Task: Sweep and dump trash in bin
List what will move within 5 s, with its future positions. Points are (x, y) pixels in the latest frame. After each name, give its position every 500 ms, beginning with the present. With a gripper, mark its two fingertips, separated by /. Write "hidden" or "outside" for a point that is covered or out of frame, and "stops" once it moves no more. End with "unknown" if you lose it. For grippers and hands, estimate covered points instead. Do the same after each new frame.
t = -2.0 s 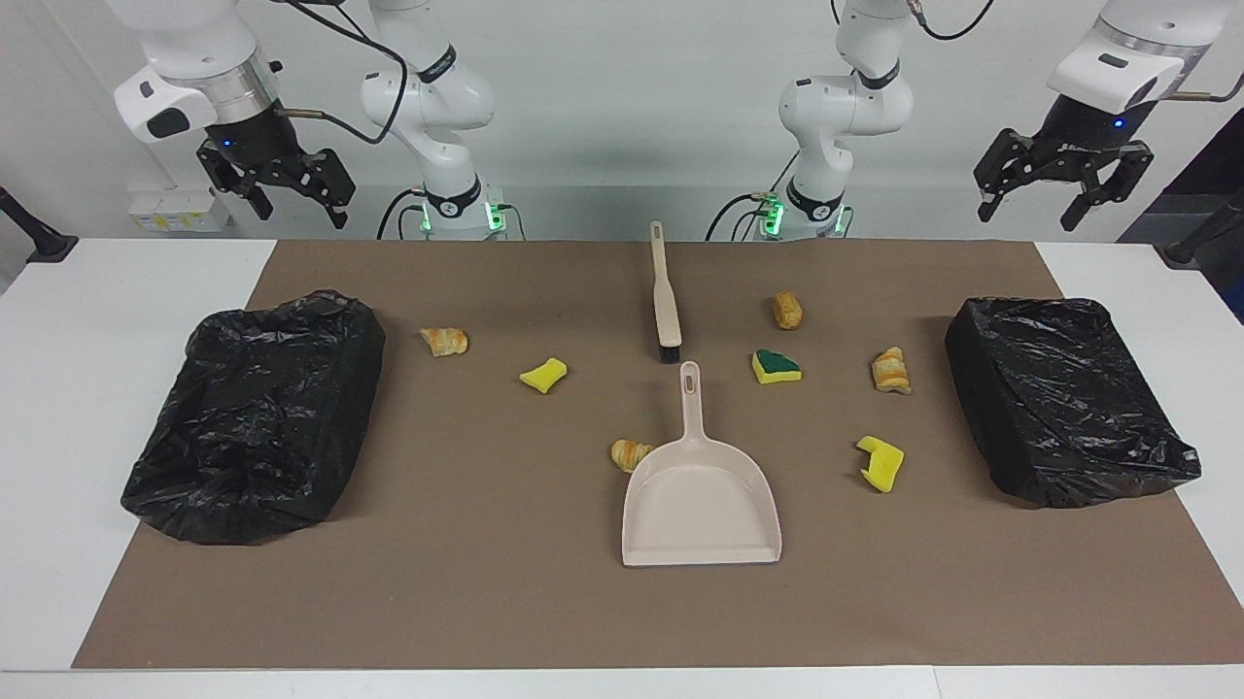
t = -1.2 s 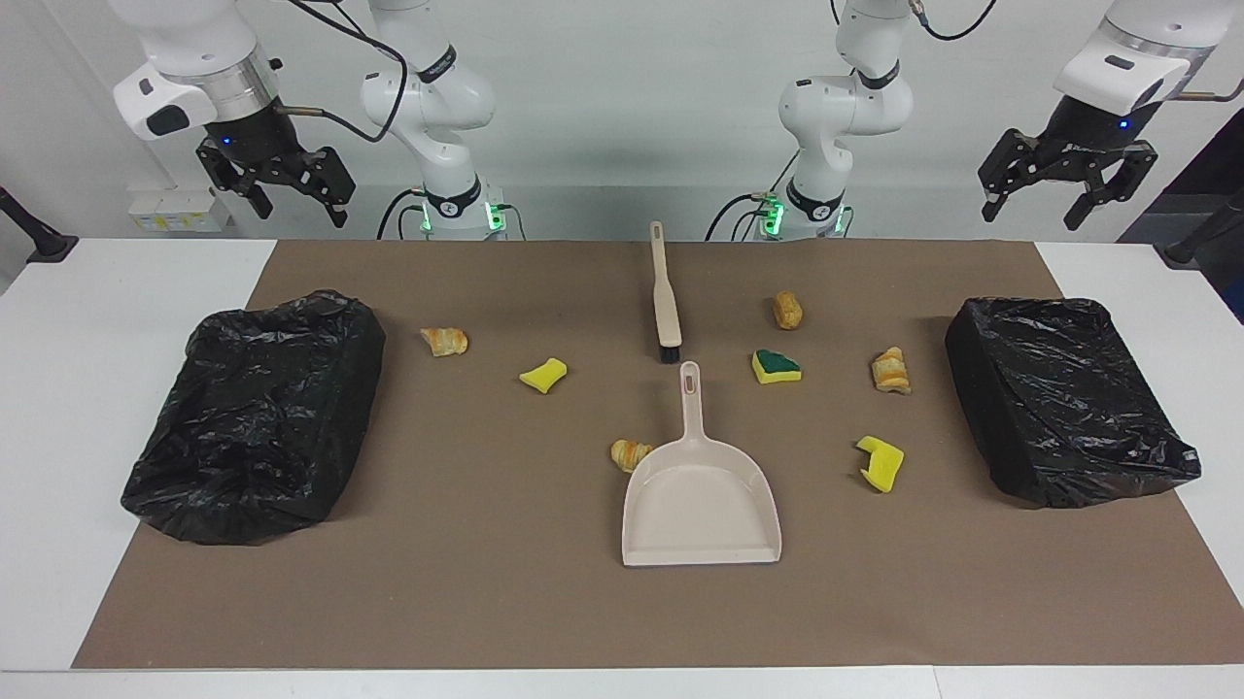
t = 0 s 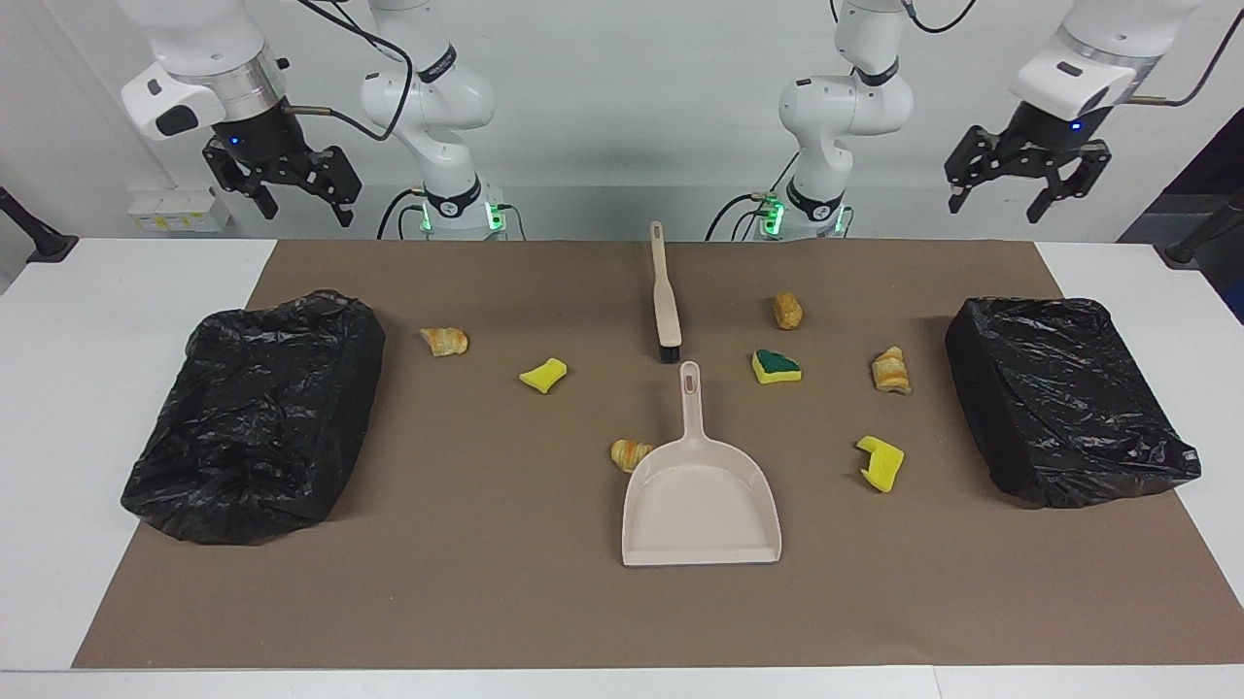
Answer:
beige dustpan: (700, 491) (700, 491) (700, 491) (700, 491) (700, 491) (700, 491) (700, 491) (700, 491) (698, 491) (682, 488) (652, 482)
beige hand brush: (665, 299) (665, 299) (665, 299) (665, 299) (665, 299) hidden hidden (760, 297) (851, 317) (894, 321) (903, 324)
robot's left gripper: (959, 209)/(1032, 217) (823, 213)/(889, 221) (693, 233)/(749, 238) (639, 252)/(687, 256) (638, 257)/(680, 262) (648, 259)/(662, 260) (668, 255)/(681, 255) (742, 251)/(756, 250) (818, 270)/(832, 265) (866, 282)/(879, 275) (860, 283)/(872, 276)
robot's right gripper: (274, 215)/(344, 222) (312, 257)/(380, 254) (344, 278)/(413, 268) (469, 326)/(532, 313) (576, 388)/(637, 378) (645, 424)/(703, 420) (671, 425)/(706, 422) (681, 419)/(709, 417) (681, 419)/(702, 417) (672, 413)/(692, 411) (592, 399)/(612, 391)

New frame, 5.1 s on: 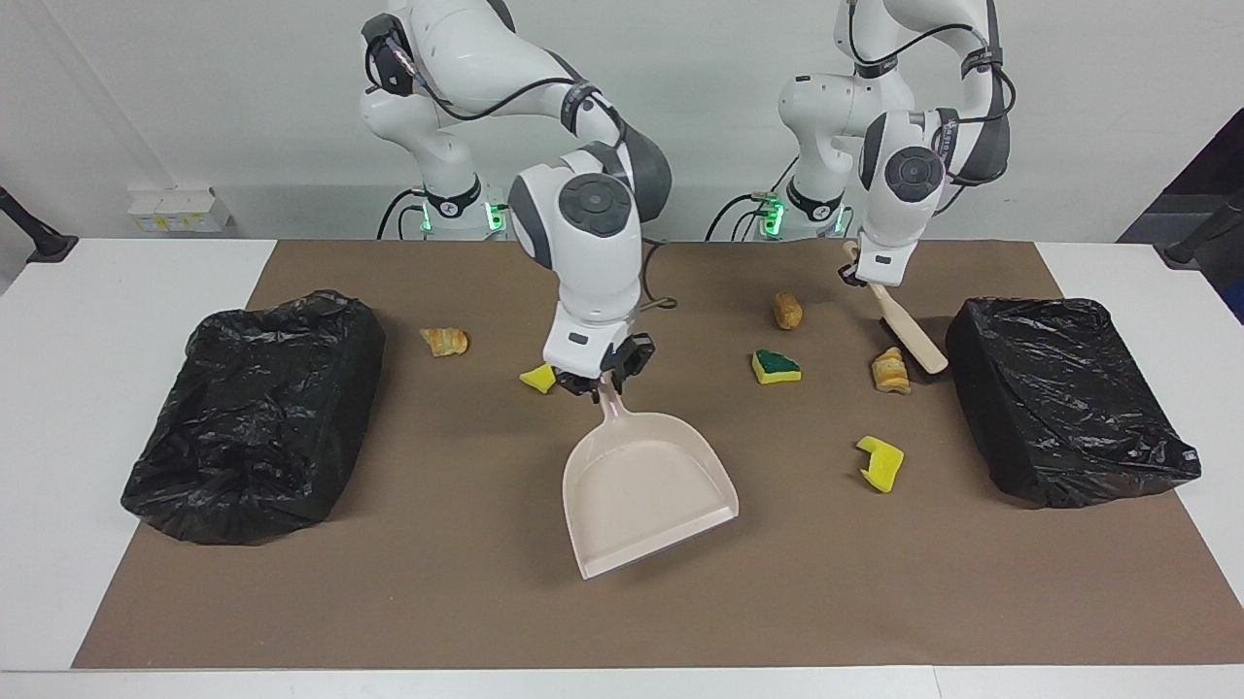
beige dustpan: (643, 480) (650, 428) (644, 382) (646, 365) (651, 363) (656, 365) (660, 368) (661, 369) stops
beige hand brush: (902, 324) (853, 327) (823, 328) (829, 335) (818, 344) (758, 339) (731, 324) (767, 300) (794, 287) (787, 296) (760, 327)
green and yellow sponge: (776, 367) (771, 366) (765, 364) (764, 363) (758, 362) (712, 347) (679, 337) (676, 338) (678, 340) stops
striped croissant piece: (890, 371) (844, 373) (808, 375) (807, 375) (799, 375) (733, 369) (685, 366) (682, 369) (684, 370) stops
brown bread roll: (787, 311) (787, 311) (787, 311) (787, 311) (787, 311) (787, 311) (787, 311) (787, 311) (786, 311) (777, 322) (752, 353)
robot's left gripper: (856, 283)/(868, 277) (811, 279)/(825, 276) (804, 277)/(818, 275) (812, 285)/(825, 283) (772, 295)/(785, 294) (705, 283)/(719, 285) (709, 269)/(723, 268) (756, 240)/(769, 235) (768, 232)/(779, 225) (733, 267)/(742, 259) (693, 301)/(703, 294)
robot's right gripper: (581, 398)/(599, 389) (583, 389)/(593, 373) (562, 359)/(565, 342) (582, 352)/(583, 336) (589, 358)/(590, 343) (593, 361)/(594, 346) (595, 361)/(596, 346) (595, 361)/(596, 346) (597, 365)/(598, 350) stops

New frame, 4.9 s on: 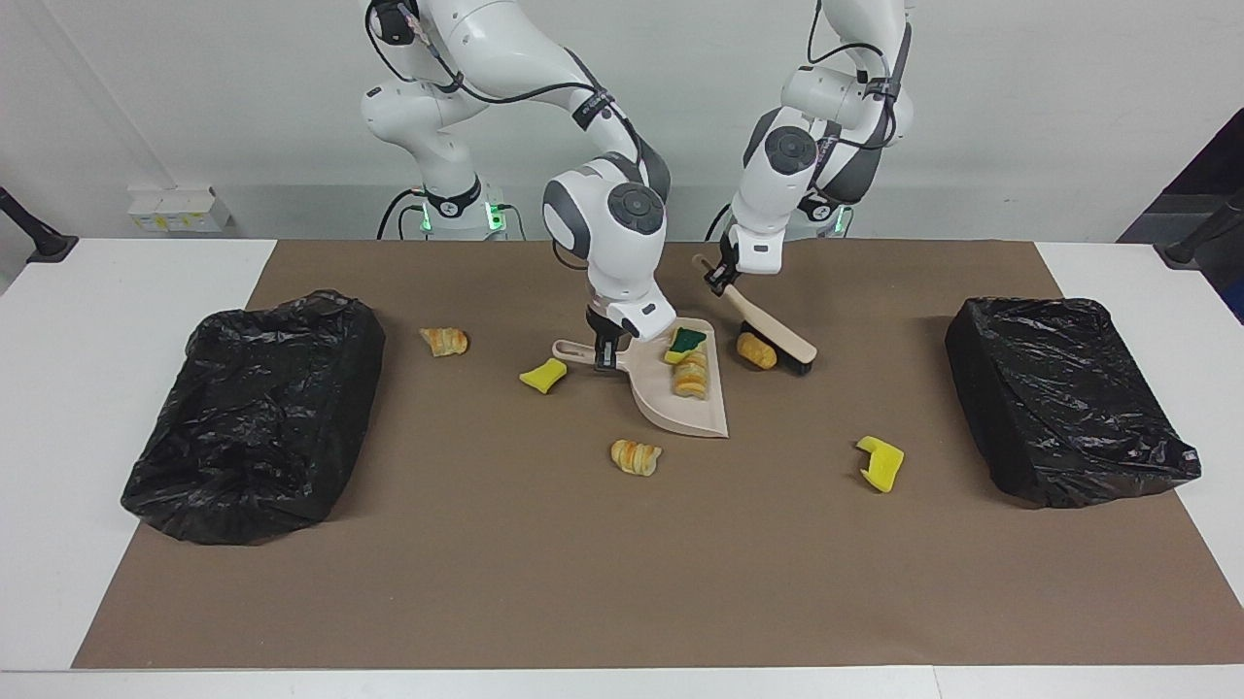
beige dustpan: (669, 375) (669, 375) (669, 375) (669, 375) (669, 375) (669, 375) (669, 375) (669, 375) (668, 377) (648, 381) (574, 368)
beige hand brush: (766, 324) (741, 334) (720, 342) (770, 365) (921, 436) (918, 441) (840, 408) (768, 381) (738, 373) (761, 370) (718, 325)
green and yellow sponge: (684, 346) (683, 346) (661, 353) (659, 353) (659, 353) (659, 353) (659, 353) (659, 353) (658, 354) (638, 356) (564, 346)
large yellow sponge piece: (881, 462) (881, 462) (881, 462) (881, 462) (881, 462) (864, 453) (808, 425) (737, 398) (707, 391) (697, 398) (626, 384)
striped croissant piece: (690, 377) (688, 377) (656, 386) (655, 386) (655, 386) (655, 386) (655, 386) (655, 386) (652, 387) (632, 389) (557, 384)
brown bread roll: (756, 349) (735, 366) (685, 388) (684, 388) (684, 388) (684, 388) (684, 388) (684, 389) (682, 391) (663, 395) (591, 386)
robot's left gripper: (707, 299)/(716, 292) (664, 290)/(677, 288) (696, 293)/(709, 292) (801, 333)/(817, 332) (929, 381)/(947, 383) (922, 393)/(938, 396) (847, 361)/(861, 366) (768, 328)/(781, 333) (744, 323)/(758, 327) (767, 313)/(781, 314) (710, 275)/(724, 276)
robot's right gripper: (601, 371)/(602, 356) (601, 371)/(602, 356) (601, 371)/(602, 356) (602, 371)/(602, 356) (602, 371)/(603, 356) (602, 371)/(603, 356) (602, 371)/(603, 356) (602, 371)/(602, 356) (598, 372)/(600, 357) (573, 375)/(575, 359) (497, 378)/(498, 361)

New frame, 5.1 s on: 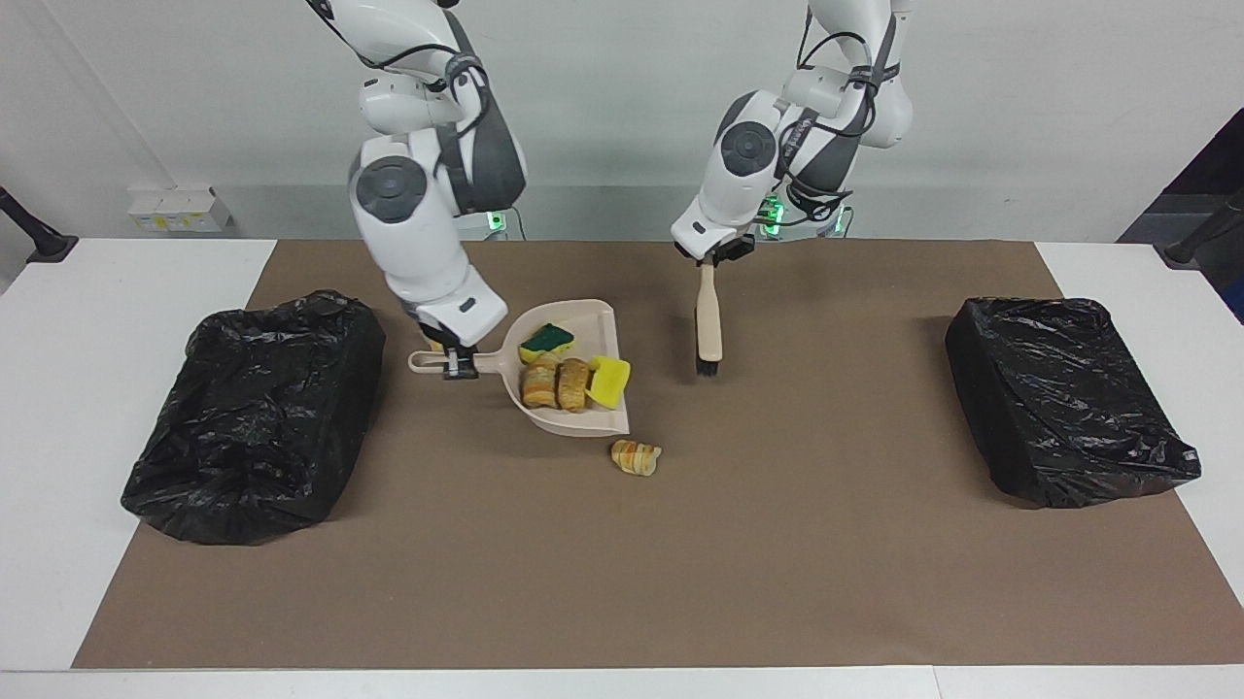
beige dustpan: (556, 365) (451, 349) (353, 341) (236, 345) (162, 340) (137, 327) (120, 307) (117, 294) (212, 330) (357, 387) (459, 414)
beige hand brush: (707, 315) (688, 296) stops
green and yellow sponge: (546, 344) (448, 326) (355, 317) (244, 319) (174, 311) (174, 313) (215, 330) (251, 344) stops
large yellow sponge piece: (608, 381) (504, 365) (399, 358) (283, 366) (235, 371) (247, 394) stops
striped croissant piece: (538, 382) (435, 369) (333, 361) (211, 361) (142, 352) (189, 365) (194, 368) stops
brown bread roll: (573, 384) (468, 369) (364, 362) (244, 364) (181, 361) (221, 389) (213, 394) stops
robot's left gripper: (698, 264)/(712, 265) (671, 249)/(685, 249) (666, 250)/(679, 250) (657, 251)/(688, 250) (701, 289)/(755, 294) (840, 295)/(909, 303) (939, 244)/(1015, 256) (949, 230)/(1024, 241) (968, 216)/(1044, 225) stops
robot's right gripper: (475, 377)/(475, 359) (363, 365)/(365, 346) (238, 349)/(243, 331) (105, 332)/(115, 315) (47, 317)/(56, 298) (24, 298)/(34, 278) outside outside/(10, 225) (121, 297)/(133, 280) (275, 337)/(291, 323) (411, 342)/(431, 334)

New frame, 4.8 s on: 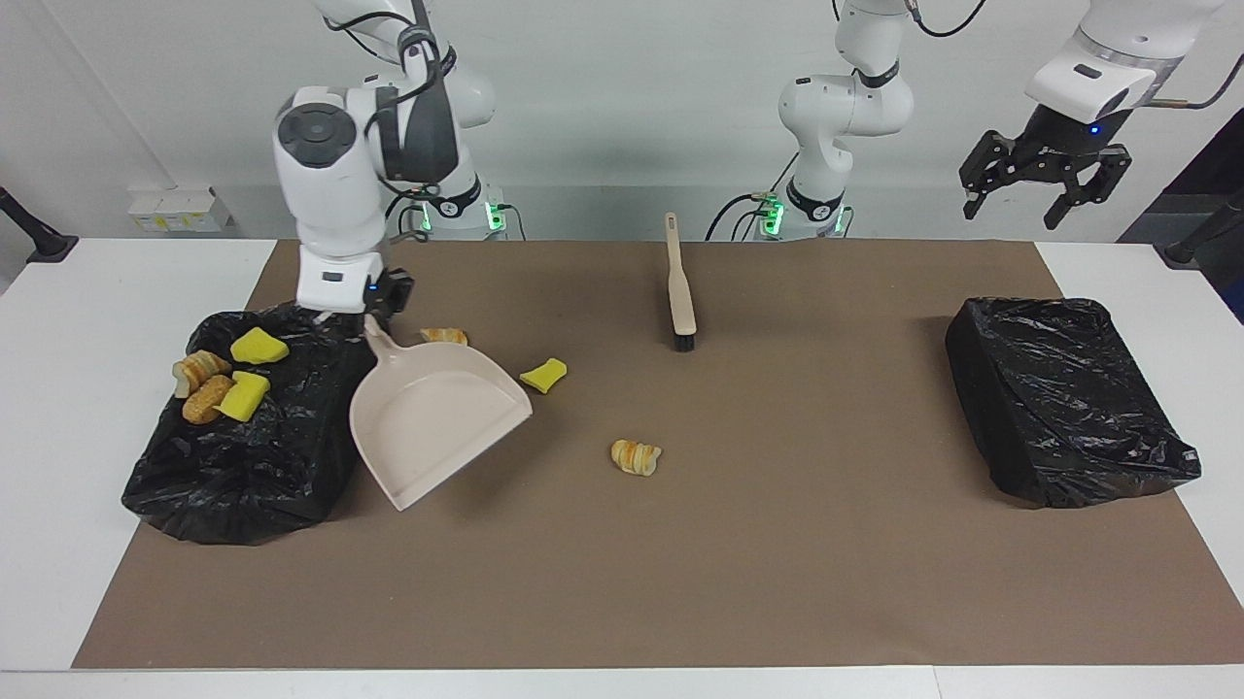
beige dustpan: (430, 412) (505, 419) (562, 434) (627, 473) (682, 514) (695, 526) stops
robot's left gripper: (973, 215)/(1048, 223) (972, 215)/(1047, 223) (973, 213)/(1048, 221) (973, 212)/(1048, 220) (970, 208)/(1044, 217) (969, 208)/(1044, 216) (970, 214)/(1046, 223) (920, 264)/(997, 277) (814, 344)/(885, 359) (704, 396)/(767, 408) (673, 431)/(731, 440)
robot's right gripper: (355, 345)/(373, 334) (484, 344)/(503, 339) (572, 356)/(592, 354) (632, 405)/(652, 404) (671, 436)/(690, 435) (674, 449)/(716, 446) (655, 411)/(715, 408) (627, 320)/(684, 319) (632, 274)/(683, 271) (648, 271)/(694, 266) (664, 261)/(693, 258)

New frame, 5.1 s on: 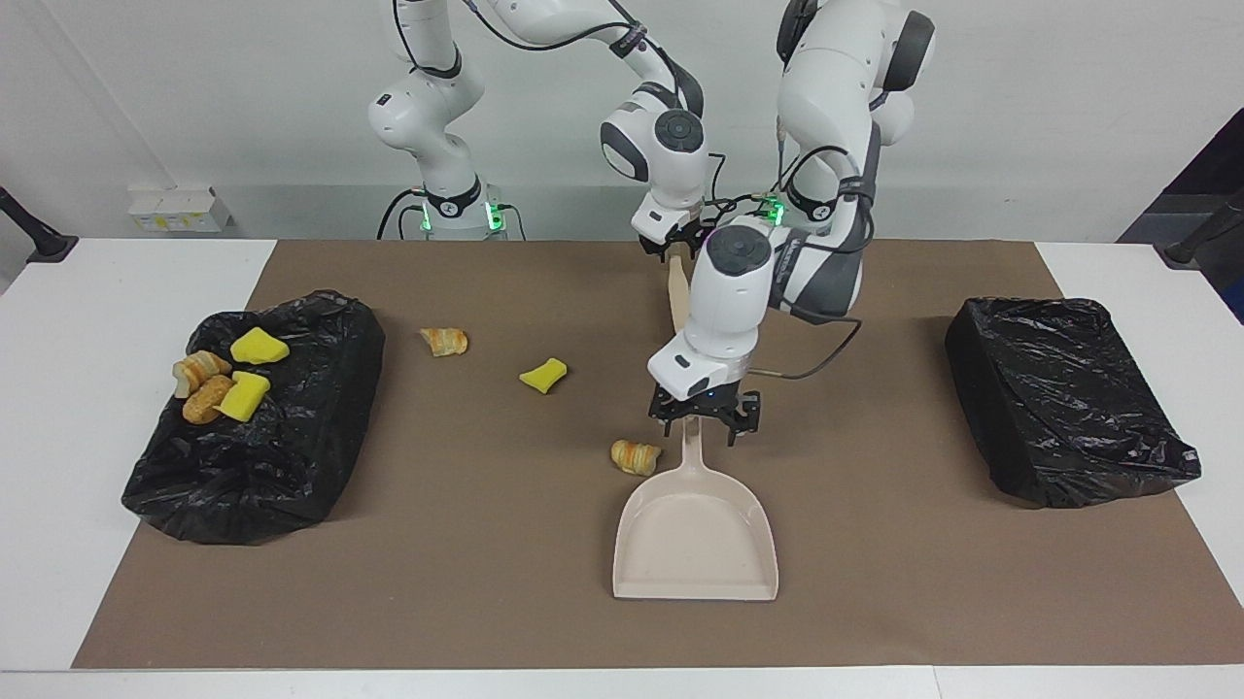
beige dustpan: (696, 526) (696, 526) (696, 526) (699, 517) (706, 502) (754, 480) (773, 466) (729, 443) (701, 415) (691, 406) (690, 404)
beige hand brush: (680, 291) (661, 293) (633, 295) (549, 311) (503, 315) (449, 301) (464, 321) (519, 343) (568, 360) (594, 370) (620, 375)
small yellow sponge piece: (544, 375) (544, 375) (544, 375) (544, 375) (544, 375) (544, 375) (545, 375) (555, 374) (591, 375) (612, 387) (636, 400)
small striped croissant: (634, 456) (634, 456) (634, 456) (634, 456) (634, 456) (634, 456) (634, 456) (630, 455) (614, 450) stops
pale croissant piece: (445, 342) (445, 342) (445, 342) (445, 342) (445, 342) (447, 347) (458, 360) (527, 386) (583, 404) (595, 414) (601, 423)
robot's left gripper: (665, 436)/(722, 444) (671, 444)/(718, 450) (683, 448)/(705, 450) (703, 441)/(722, 446) (767, 416)/(783, 428) (829, 427)/(840, 444) (852, 439)/(857, 456) (802, 431)/(803, 446) (765, 402)/(765, 417) (756, 387)/(759, 401) (755, 385)/(759, 399)
robot's right gripper: (666, 260)/(691, 257) (668, 252)/(680, 252) (604, 262)/(616, 265) (563, 264)/(577, 268) (503, 257)/(514, 264) (461, 253)/(471, 261) (492, 285)/(503, 291) (536, 301)/(548, 305) (586, 321)/(598, 323) (609, 333)/(623, 334) (591, 323)/(605, 322)

